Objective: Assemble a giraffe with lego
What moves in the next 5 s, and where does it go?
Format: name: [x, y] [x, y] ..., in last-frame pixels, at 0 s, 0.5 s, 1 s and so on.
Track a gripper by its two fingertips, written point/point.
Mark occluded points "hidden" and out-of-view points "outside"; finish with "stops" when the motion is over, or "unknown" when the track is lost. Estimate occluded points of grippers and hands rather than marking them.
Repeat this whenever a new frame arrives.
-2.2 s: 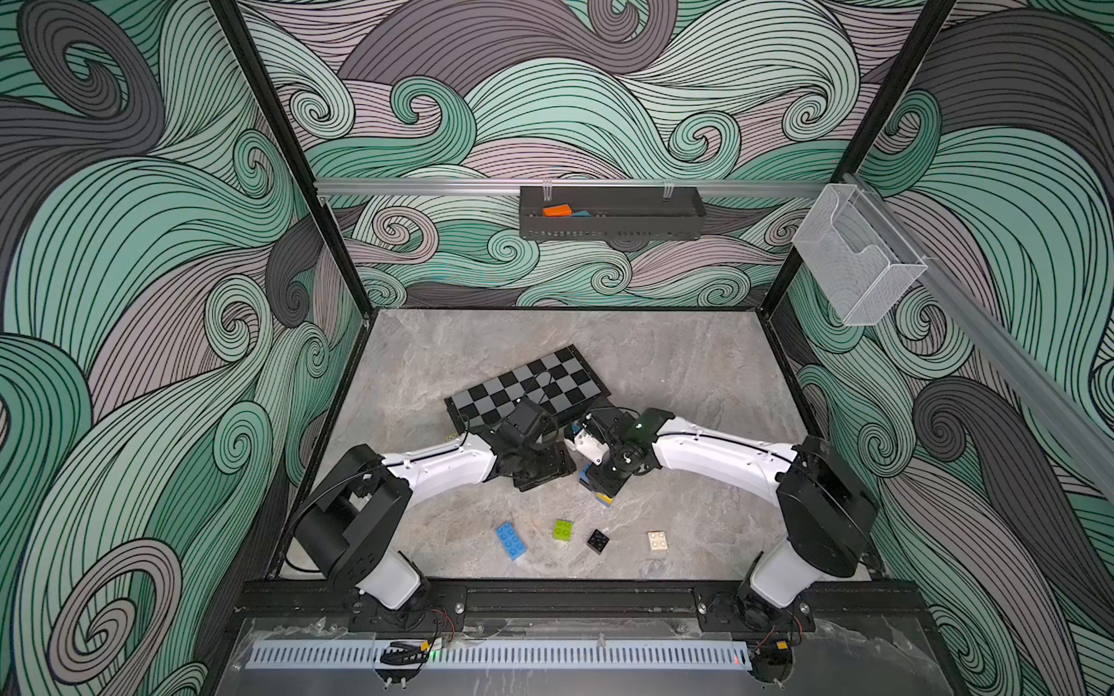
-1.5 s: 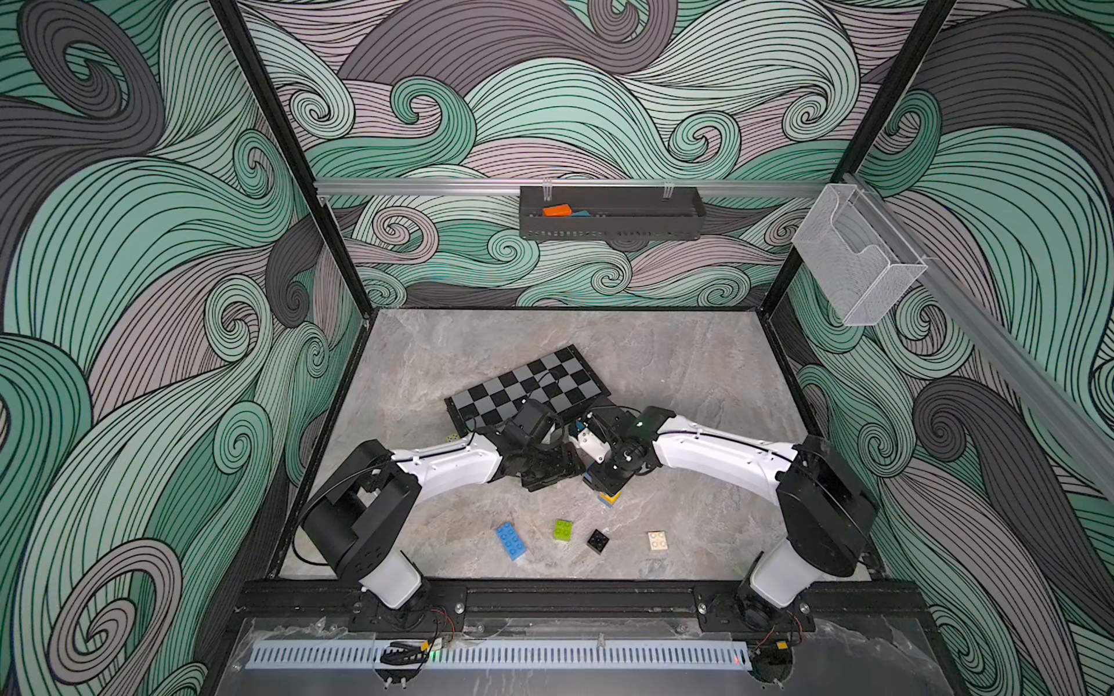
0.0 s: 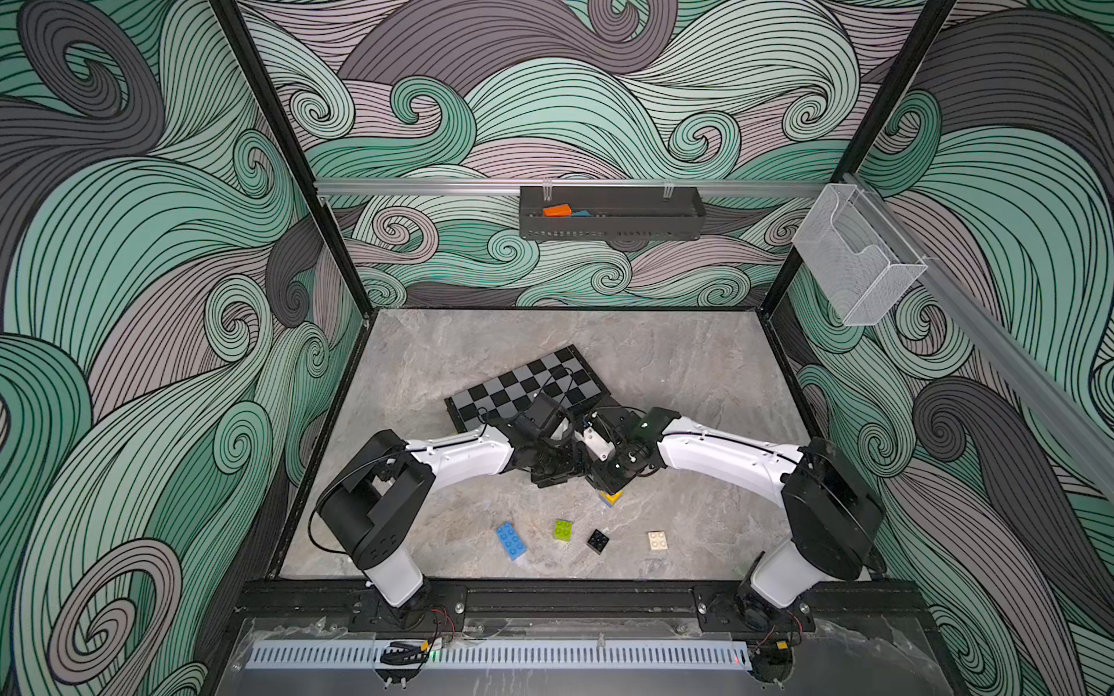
robot's left gripper: [567, 480]/[595, 472] [565, 481]/[593, 474] [551, 476]/[580, 468] [544, 473]/[573, 464] [541, 480]/[570, 470] [543, 481]/[571, 471] [568, 488]/[596, 478] [575, 487]/[602, 477] stops
robot's right gripper: [598, 487]/[609, 478] [599, 488]/[610, 478] [599, 488]/[610, 478] [600, 490]/[611, 480] [601, 491]/[613, 481] [604, 495]/[616, 486] [605, 496]/[617, 487] [605, 495]/[617, 487] [606, 496]/[620, 488] [618, 508]/[640, 497] [624, 495]/[645, 490]

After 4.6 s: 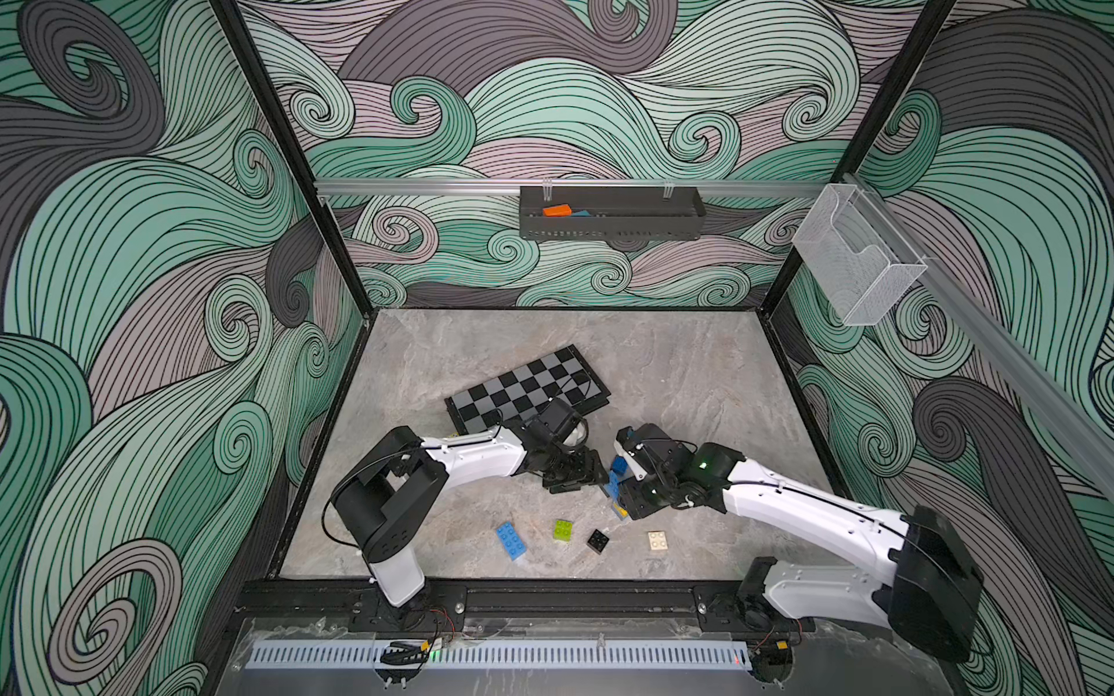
blue, yellow, black and white lego assembly: [620, 496] [621, 496] [621, 495] [620, 494] [621, 494] [601, 494] [583, 501] stops
robot's left gripper: [579, 487]/[605, 481] [578, 486]/[605, 481] [577, 485]/[605, 479] [579, 484]/[607, 479] [579, 481]/[607, 477] [557, 483]/[588, 480] [539, 470]/[569, 466] [493, 491]/[523, 481] [478, 493]/[508, 483] stops
robot's right gripper: [619, 502]/[641, 492] [623, 496]/[644, 491] [619, 496]/[639, 493] [620, 495]/[639, 493] [622, 492]/[645, 489] [629, 479]/[659, 469] [607, 488]/[634, 470] [572, 498]/[592, 484] [566, 510]/[586, 497] stops

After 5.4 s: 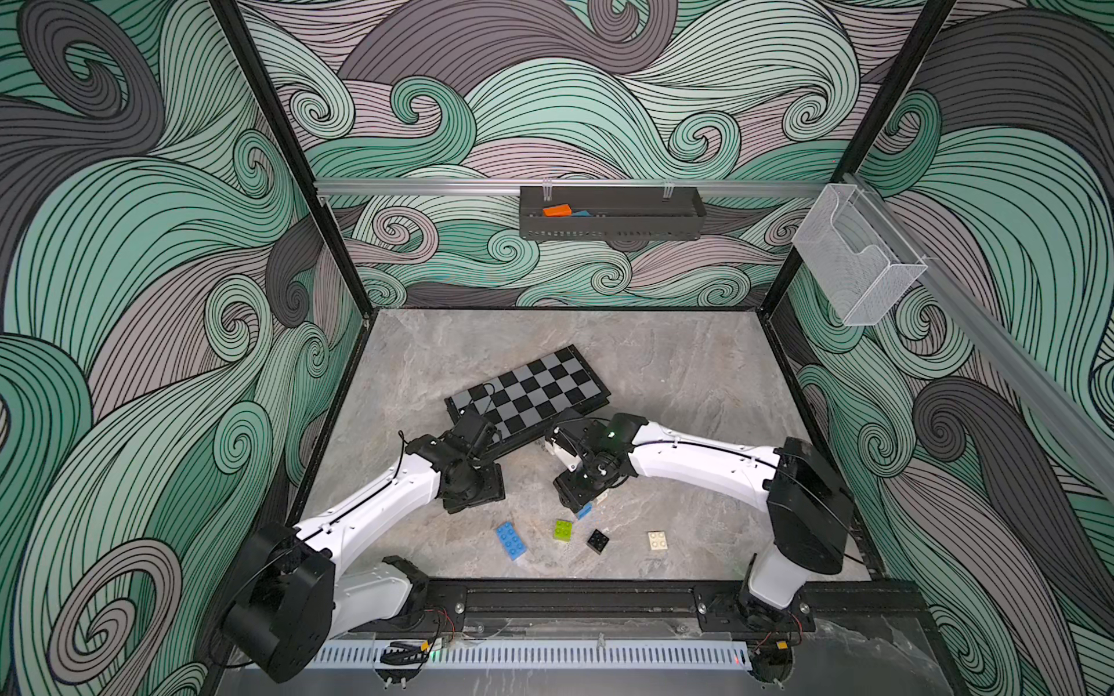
blue, yellow, black and white lego assembly: [580, 498] [587, 494] [585, 496] [586, 496] [579, 485] [570, 471] [559, 462] [553, 469] [559, 473] [560, 477] [565, 480]
small black lego brick: [597, 541] [597, 541] [597, 541] [597, 541] [597, 541] [597, 541] [597, 541] [597, 541] [597, 541] [597, 541] [612, 561]
robot's left gripper: [471, 501]/[502, 492] [474, 501]/[504, 492] [476, 502]/[506, 492] [476, 499]/[507, 490] [480, 491]/[510, 482] [510, 464]/[538, 454] [513, 459]/[542, 450] [510, 460]/[539, 453] [511, 465]/[540, 458] [522, 470]/[552, 466] [530, 478]/[559, 475]
robot's right gripper: [563, 502]/[586, 485] [593, 478]/[613, 462] [591, 491]/[608, 473] [591, 494]/[605, 480] [594, 493]/[605, 483] [573, 480]/[584, 473] [562, 462]/[574, 453] [558, 470]/[569, 461] [565, 477]/[577, 468] [567, 483]/[580, 474] [572, 490]/[587, 480]

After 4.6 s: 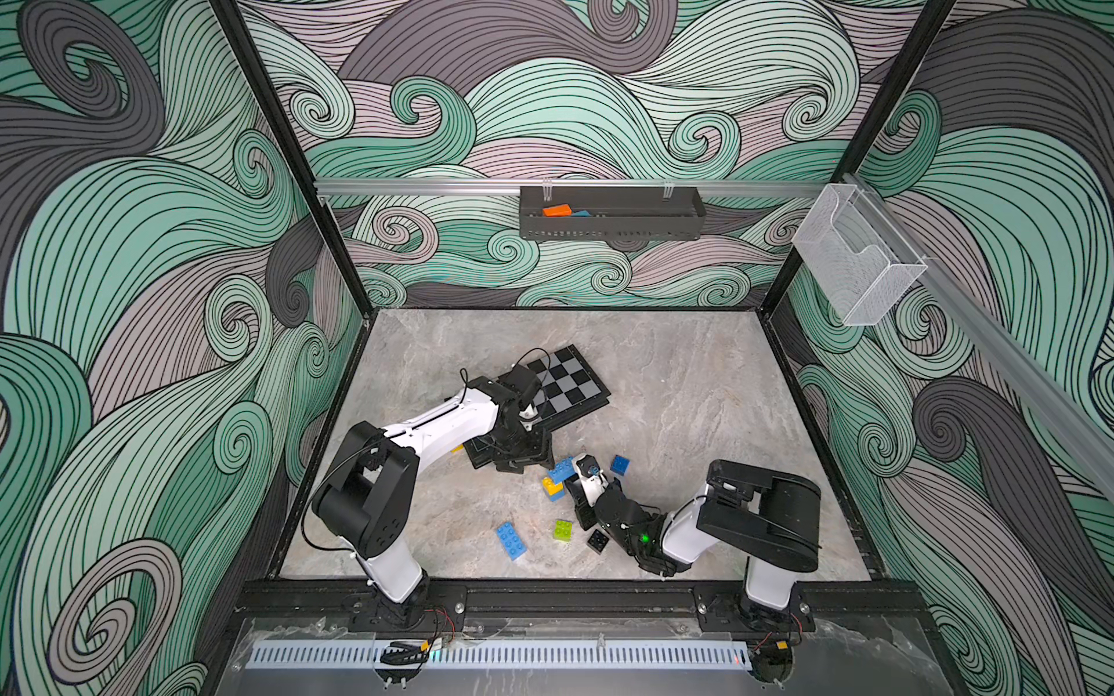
small black lego brick: [597, 541] [616, 565] stops
robot's right gripper: [567, 483]/[580, 474] [572, 492]/[590, 479] [575, 494]/[611, 469] [605, 462]/[646, 435] [634, 496]/[677, 474] [641, 494]/[684, 477] [623, 484]/[659, 462] [607, 464]/[634, 444] [607, 470]/[631, 452] [610, 472]/[627, 459] [618, 474]/[629, 465]

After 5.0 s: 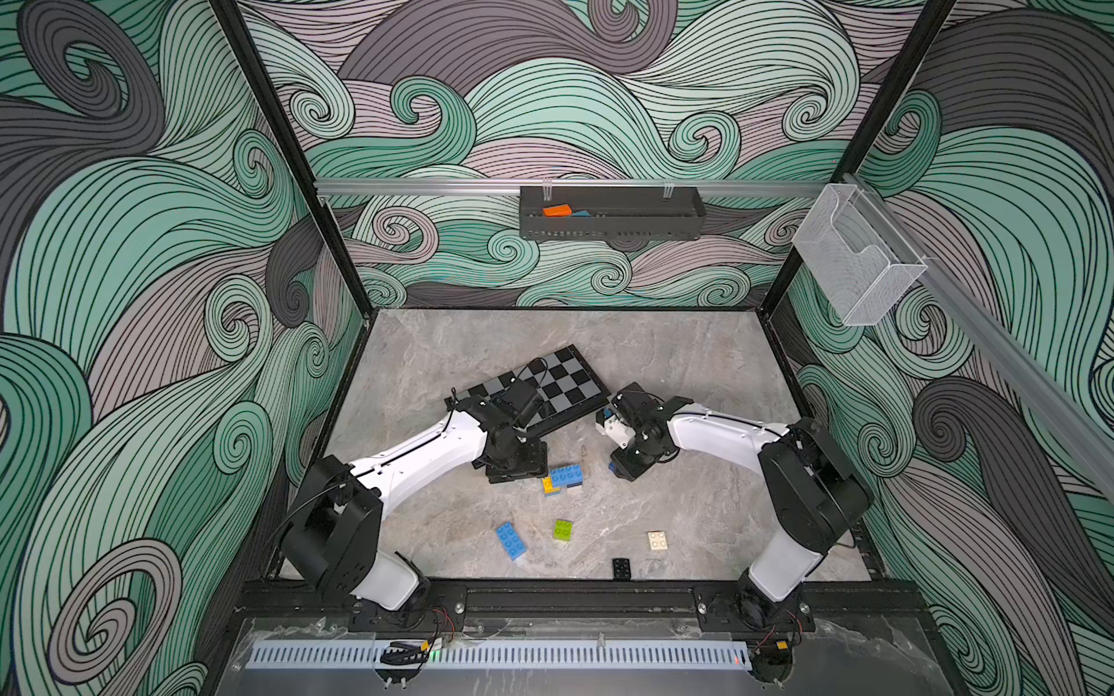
small dark blue lego brick: [620, 465] [614, 458] [609, 452] [604, 445] [585, 467] [569, 468] [574, 465] stops
robot's right gripper: [618, 474]/[629, 465] [615, 475]/[632, 461] [614, 469]/[624, 460] [602, 454]/[610, 441] [580, 478]/[583, 463] stops

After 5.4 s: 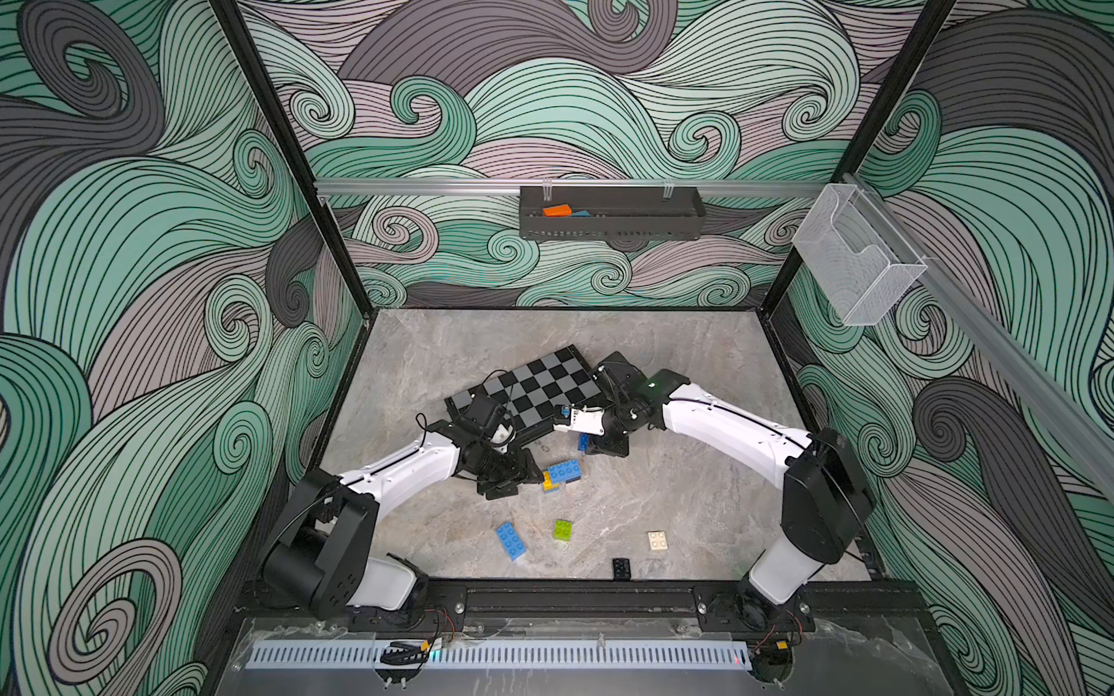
small dark blue lego brick: [585, 442] [591, 445] [598, 447] [602, 449] [612, 454] [614, 459] [611, 458] [611, 456] [611, 454] [618, 456] [618, 463]
robot's left gripper: [518, 491]/[543, 479] [530, 486]/[555, 476] [540, 470]/[564, 460] [547, 473]/[568, 470] [553, 466]/[573, 470] [535, 460]/[570, 462] [532, 484]/[566, 469] [544, 482]/[576, 467] [554, 479]/[578, 470] [561, 469]/[585, 469] [553, 462]/[578, 464]
robot's right gripper: [588, 451]/[588, 436] [587, 455]/[588, 441] [598, 457]/[601, 442] [601, 458]/[604, 443] [614, 466]/[618, 451] [614, 470]/[619, 455] [612, 469]/[617, 454] [610, 465]/[615, 450] [610, 465]/[615, 450] [619, 468]/[624, 452] [618, 474]/[621, 457]

